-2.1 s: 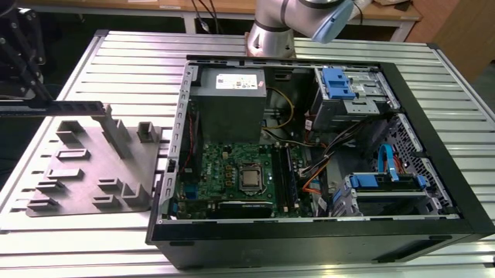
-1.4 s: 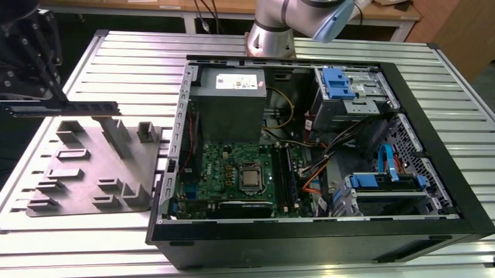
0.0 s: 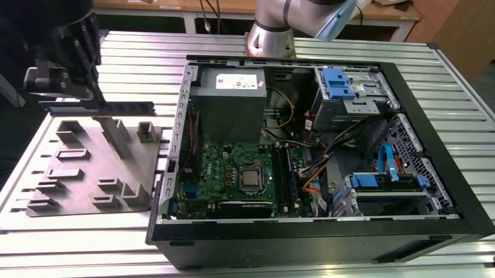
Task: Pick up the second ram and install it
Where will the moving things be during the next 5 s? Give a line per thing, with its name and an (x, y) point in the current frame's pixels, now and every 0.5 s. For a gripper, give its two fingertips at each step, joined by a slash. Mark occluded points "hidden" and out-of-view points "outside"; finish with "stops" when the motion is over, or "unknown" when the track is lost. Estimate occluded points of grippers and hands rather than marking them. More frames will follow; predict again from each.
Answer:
blue RAM stick: (97, 109) (112, 109) (126, 110) (139, 110) (150, 110) (166, 110) (182, 110) (201, 110) (218, 110) (233, 110) (248, 110)
gripper: (98, 118)/(98, 118) (110, 118)/(110, 118) (123, 117)/(123, 117) (136, 117)/(136, 117) (150, 117)/(150, 117) (165, 117)/(165, 117) (181, 117)/(181, 117) (199, 117)/(199, 117) (216, 116)/(216, 116) (233, 116)/(233, 116) (249, 116)/(249, 116)

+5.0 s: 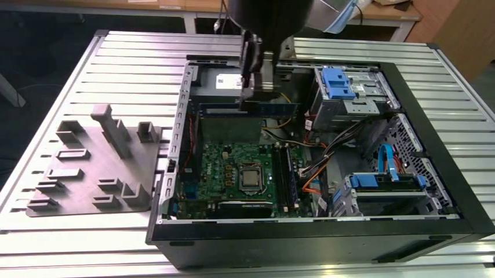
blue RAM stick: (248, 110) (261, 111) (268, 112) (271, 113) (271, 116) (271, 120) (270, 124) (270, 127) (272, 129) (273, 132) (274, 133)
gripper: (249, 116)/(249, 116) (260, 116)/(260, 116) (264, 116)/(264, 116) (269, 117)/(269, 117) (270, 121)/(270, 121) (269, 125)/(269, 125) (269, 129)/(269, 129) (268, 132)/(268, 132) (270, 133)/(270, 133) (272, 136)/(272, 136) (273, 138)/(273, 138)

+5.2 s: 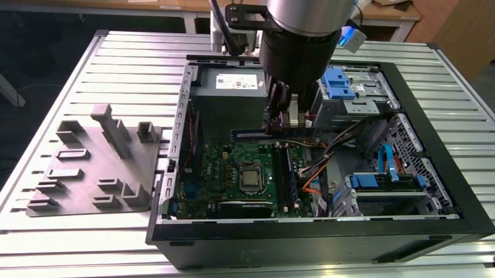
blue RAM stick: (274, 134) (273, 136) (271, 138) (271, 141) (271, 143) stops
gripper: (273, 138)/(273, 138) (272, 139)/(272, 139) (272, 142)/(272, 142) (271, 144)/(271, 144) (271, 147)/(271, 147) stops

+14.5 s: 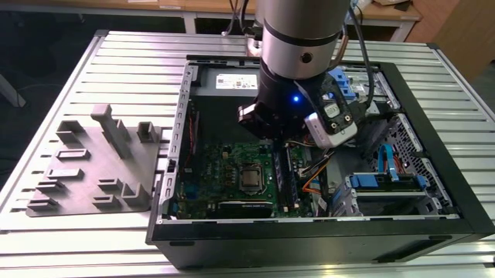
blue RAM stick: (278, 156) (280, 157) (285, 159) (291, 161) (290, 163) (290, 166) (291, 169) (290, 171) (290, 173) stops
gripper: (278, 154)/(278, 154) (280, 154)/(280, 154) (285, 155)/(285, 155) (289, 155)/(289, 155) (290, 157)/(290, 157) (289, 160)/(289, 160) (290, 162)/(290, 162) (291, 164)/(291, 164) (290, 166)/(290, 166) stops

